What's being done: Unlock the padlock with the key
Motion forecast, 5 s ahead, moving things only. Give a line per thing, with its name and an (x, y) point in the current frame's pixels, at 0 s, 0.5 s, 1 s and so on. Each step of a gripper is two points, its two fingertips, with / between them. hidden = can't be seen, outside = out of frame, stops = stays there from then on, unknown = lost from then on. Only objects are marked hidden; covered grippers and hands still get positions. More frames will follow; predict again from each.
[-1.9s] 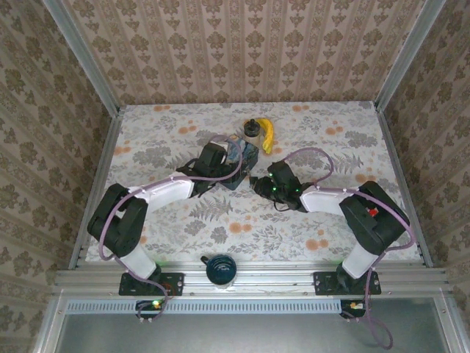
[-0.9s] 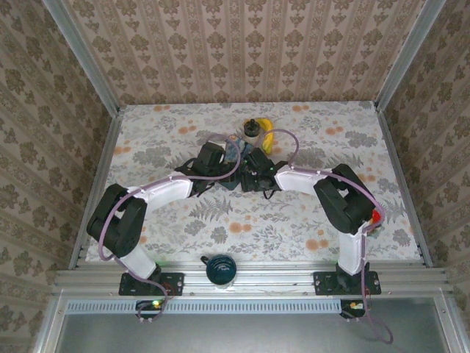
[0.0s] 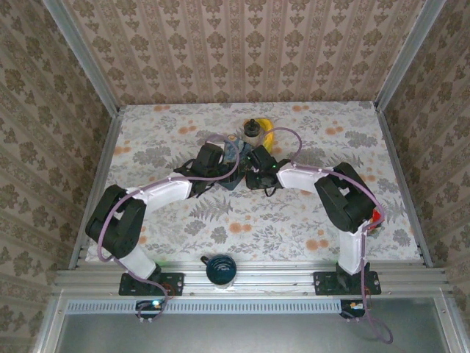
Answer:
blue Starry Night tin box: (235, 163) (232, 162) (231, 162) (230, 162) (227, 163) (222, 166) (219, 168) stops
robot's left gripper: (219, 168)/(234, 169) (218, 169)/(232, 169) (217, 169)/(232, 169) (217, 169)/(232, 170) (215, 172)/(230, 172) (206, 177)/(224, 176) (188, 182)/(210, 174) (189, 187)/(210, 175) (194, 189)/(213, 177) (198, 190)/(216, 177) (202, 188)/(218, 177)
robot's right gripper: (251, 182)/(257, 181) (247, 179)/(252, 179) (246, 176)/(251, 177) (246, 171)/(250, 173) (252, 177)/(257, 179) (273, 191)/(278, 192) (282, 199)/(288, 199) (274, 185)/(287, 184) (228, 150)/(240, 144) (211, 143)/(226, 136) (211, 149)/(225, 142)

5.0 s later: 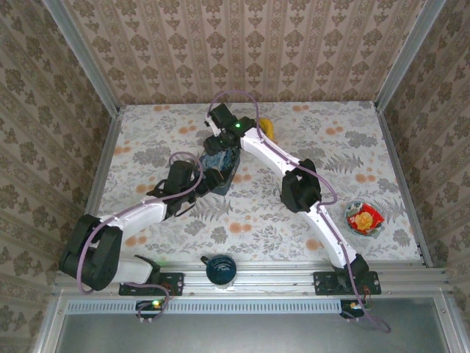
blue Starry Night tin box: (218, 168) (226, 171) (234, 173) (239, 175) stops
robot's left gripper: (202, 188)/(219, 177) (198, 182)/(209, 174) (212, 166)/(218, 162) (216, 168)/(225, 162) (180, 152)/(198, 142) (137, 174)/(164, 166) (123, 174)/(150, 167) (128, 173)/(155, 169) (139, 172)/(164, 171) (148, 162)/(172, 166) (147, 163)/(171, 165)
robot's right gripper: (211, 148)/(225, 142) (225, 158)/(238, 154) (245, 170)/(259, 169) (248, 169)/(265, 168) (273, 160)/(292, 160) (307, 162)/(336, 165) (326, 162)/(355, 167) (337, 170)/(366, 177) (336, 164)/(364, 171) (326, 166)/(353, 171) (325, 166)/(351, 170)

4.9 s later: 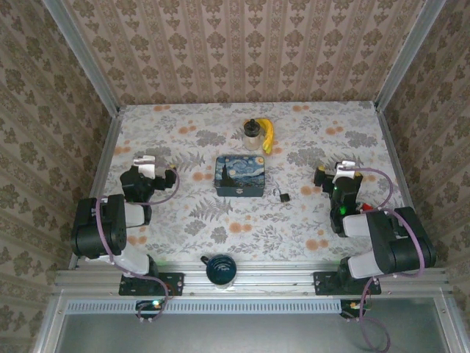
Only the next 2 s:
robot's right gripper: (324, 167)/(350, 171) (322, 167)/(347, 170) (309, 162)/(333, 159) stops

